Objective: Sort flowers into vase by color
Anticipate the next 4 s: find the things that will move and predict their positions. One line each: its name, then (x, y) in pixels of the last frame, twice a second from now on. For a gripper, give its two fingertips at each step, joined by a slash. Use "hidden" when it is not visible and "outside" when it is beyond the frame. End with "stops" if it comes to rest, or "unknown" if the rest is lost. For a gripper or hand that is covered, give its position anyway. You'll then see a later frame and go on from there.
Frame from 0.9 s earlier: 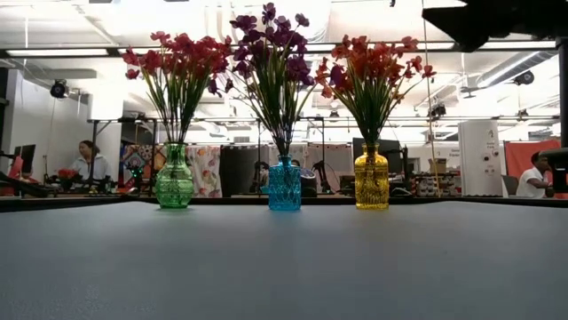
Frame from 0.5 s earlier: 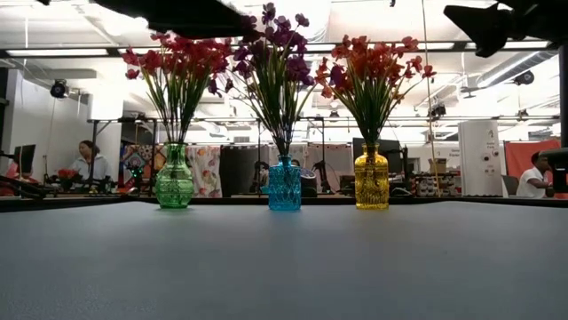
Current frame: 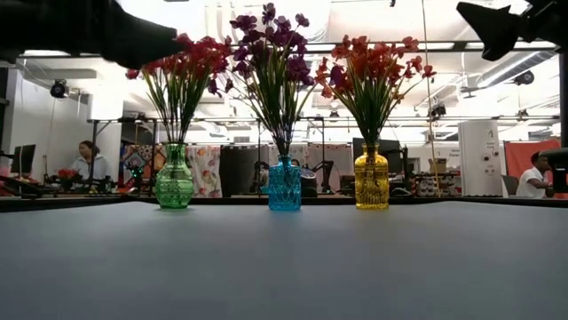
robot's left gripper: (184, 44)/(176, 32) (166, 78)/(154, 71) (151, 101)/(163, 96) (152, 104)/(164, 101) (153, 109)/(166, 107) (155, 114)/(166, 114) (155, 119)/(167, 121) (156, 124)/(167, 128) (157, 130)/(167, 135)
robot's right gripper: outside/(447, 15) (469, 1)/(445, 23) (463, 8)/(444, 25) stops

